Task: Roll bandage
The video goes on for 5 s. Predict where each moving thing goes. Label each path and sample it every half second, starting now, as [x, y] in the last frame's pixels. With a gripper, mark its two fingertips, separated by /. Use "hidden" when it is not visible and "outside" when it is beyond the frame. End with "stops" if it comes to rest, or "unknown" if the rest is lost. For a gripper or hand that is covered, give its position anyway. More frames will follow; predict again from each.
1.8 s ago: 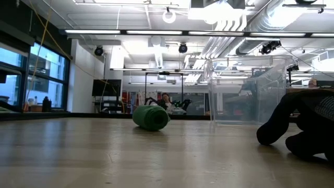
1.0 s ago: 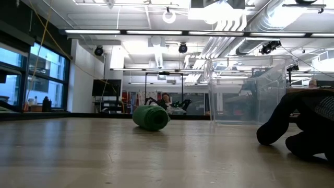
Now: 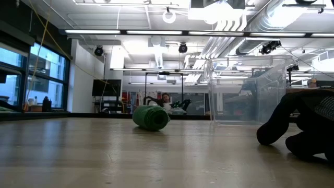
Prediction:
clear plastic bag: hidden [101, 1] hidden [110, 2] hidden hidden hidden hidden hidden hidden hidden

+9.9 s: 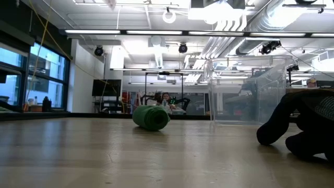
clear plastic bag: [111, 3] hidden hidden hidden hidden hidden hidden hidden hidden [127, 7] [122, 7]

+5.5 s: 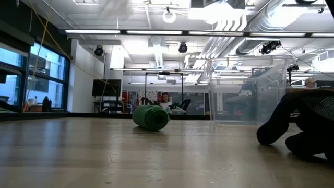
clear plastic bag: [116, 7] [117, 6] [117, 5] [118, 6] [117, 8] [112, 7] [118, 7] [127, 5] [123, 3] [118, 7] [114, 11]
robot's left gripper: outside outside outside outside outside outside outside outside outside outside [103, 6]/[103, 6]

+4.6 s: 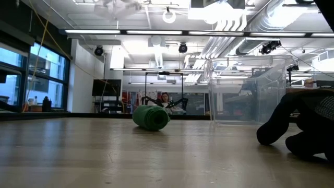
clear plastic bag: [117, 7] [113, 11] [97, 19] [100, 15] [111, 10] [114, 7] [120, 10] [123, 15] [126, 18] [123, 18] [119, 18]
robot's left gripper: outside [102, 2]/[102, 2] outside outside outside outside outside outside [126, 2]/[128, 3] [108, 7]/[108, 7] outside
robot's right gripper: outside outside outside outside outside/[116, 4] [118, 3]/[118, 3] [134, 12]/[134, 12] [134, 17]/[134, 17] [131, 15]/[131, 15] outside outside

